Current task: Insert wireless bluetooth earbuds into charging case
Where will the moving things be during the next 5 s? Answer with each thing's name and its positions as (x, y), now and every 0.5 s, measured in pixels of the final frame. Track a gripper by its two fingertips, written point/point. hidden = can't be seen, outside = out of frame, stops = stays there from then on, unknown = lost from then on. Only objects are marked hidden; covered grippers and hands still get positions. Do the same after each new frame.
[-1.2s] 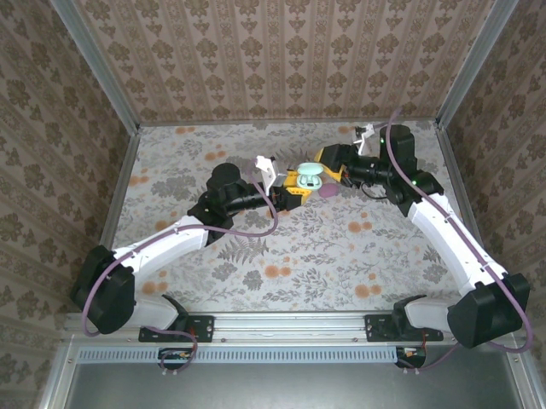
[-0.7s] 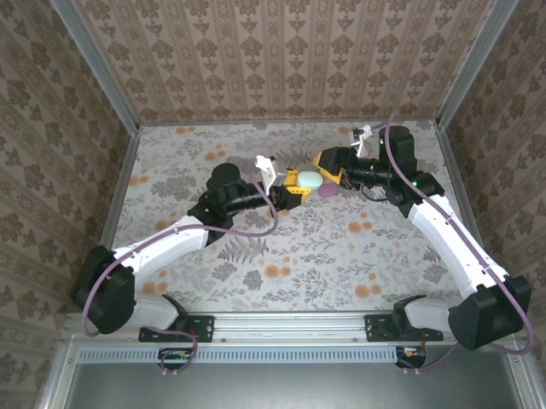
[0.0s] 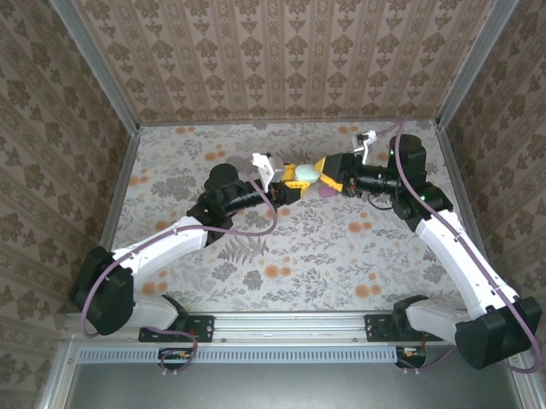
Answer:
mint green earbud charging case: (307, 174) (305, 172) (303, 172) (311, 197) (316, 217) stops
robot's left gripper: (305, 173)/(310, 182) (305, 171)/(309, 180) (303, 170)/(308, 181) (286, 165)/(302, 189) (277, 163)/(296, 185) (276, 162)/(295, 184) (275, 162)/(295, 184) (271, 162)/(292, 182) (220, 164)/(251, 169) (178, 180)/(210, 177) (164, 184)/(197, 181)
robot's right gripper: (315, 167)/(320, 175) (308, 169)/(310, 177) (306, 170)/(307, 174) (318, 183)/(322, 186) (315, 212)/(319, 216) (309, 213)/(314, 217) (310, 214)/(320, 221) (328, 204)/(343, 210) (390, 195)/(419, 209) (375, 196)/(405, 201) (363, 193)/(392, 192)

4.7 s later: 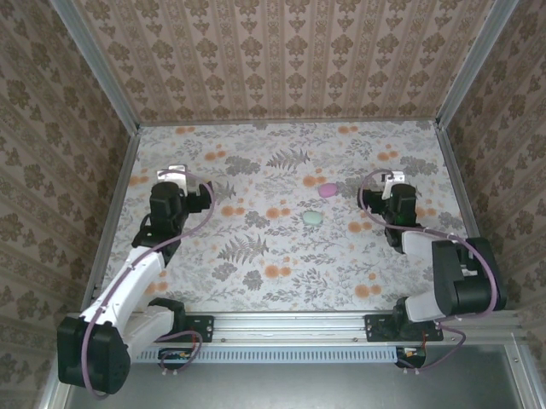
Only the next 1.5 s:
robot's left gripper: (172, 182)/(205, 180) (160, 186)/(191, 183) (164, 198)/(193, 196) (166, 193)/(195, 192)

